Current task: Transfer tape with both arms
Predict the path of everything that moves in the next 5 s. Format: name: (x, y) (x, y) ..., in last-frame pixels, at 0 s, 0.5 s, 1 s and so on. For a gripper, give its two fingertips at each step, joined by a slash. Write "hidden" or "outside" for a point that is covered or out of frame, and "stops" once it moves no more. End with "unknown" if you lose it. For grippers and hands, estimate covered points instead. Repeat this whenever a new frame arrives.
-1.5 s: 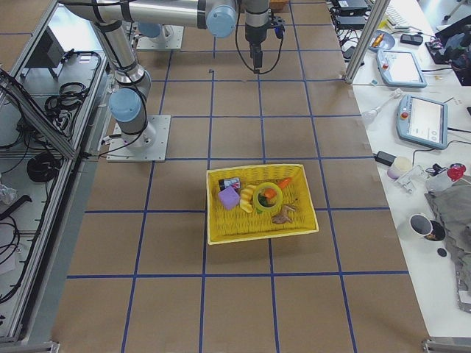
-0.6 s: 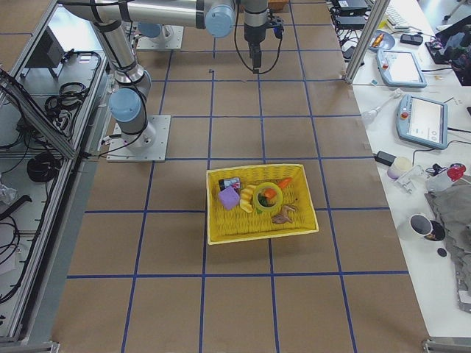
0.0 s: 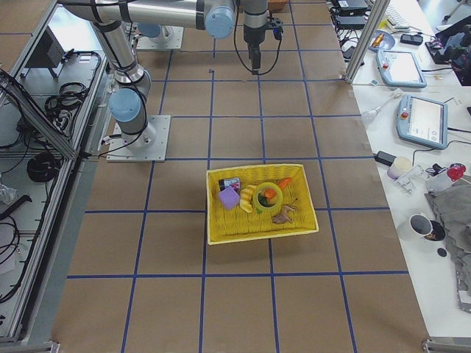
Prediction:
yellow tape roll: (268, 198) (268, 198) (268, 198) (268, 198) (268, 198) (268, 198) (268, 198) (268, 198) (267, 199) (266, 200) (273, 183)
robot's right gripper: (252, 60)/(255, 74) (252, 61)/(255, 76) (253, 62)/(256, 76) (254, 64)/(256, 78) (263, 81)/(263, 97) (273, 117)/(273, 134) (278, 149)/(277, 167) (274, 165)/(270, 184) (271, 175)/(266, 195) (269, 184)/(268, 191) (274, 170)/(273, 174)

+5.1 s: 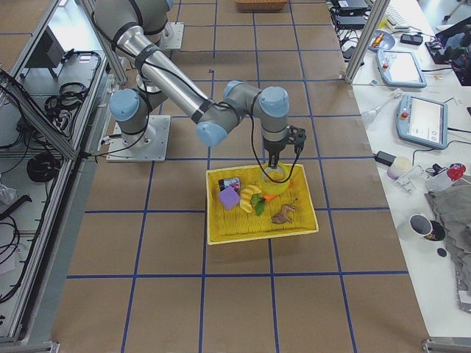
yellow tape roll: (274, 179) (275, 146) (276, 114) (277, 81) (272, 77) (267, 74) stops
robot's left gripper: outside outside outside outside outside outside outside outside (258, 0)/(262, 9) (267, 40)/(270, 50) (268, 59)/(270, 69)
robot's right gripper: (276, 162)/(275, 167) (286, 117)/(285, 121) (286, 86)/(283, 89) (285, 72)/(282, 74) (280, 69)/(277, 70) (276, 68)/(273, 69) (278, 66)/(269, 71) (295, 62)/(284, 73) (295, 73)/(290, 86) (285, 77)/(280, 91) (277, 63)/(277, 76)

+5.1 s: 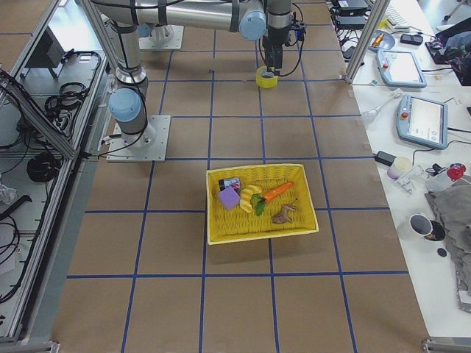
yellow tape roll: (266, 77) (271, 61) (276, 45) hidden hidden hidden hidden hidden hidden hidden hidden
robot's left gripper: (267, 62)/(269, 71) (267, 70)/(268, 73) (273, 48)/(274, 50) (272, 8)/(272, 10) outside outside outside outside outside outside outside
robot's right gripper: (276, 62)/(277, 75) (276, 57)/(278, 70) (276, 58)/(277, 72) (275, 57)/(276, 71) (275, 57)/(276, 71) (274, 57)/(275, 71) (271, 60)/(271, 73) (269, 61)/(269, 75) (268, 57)/(268, 71) stops

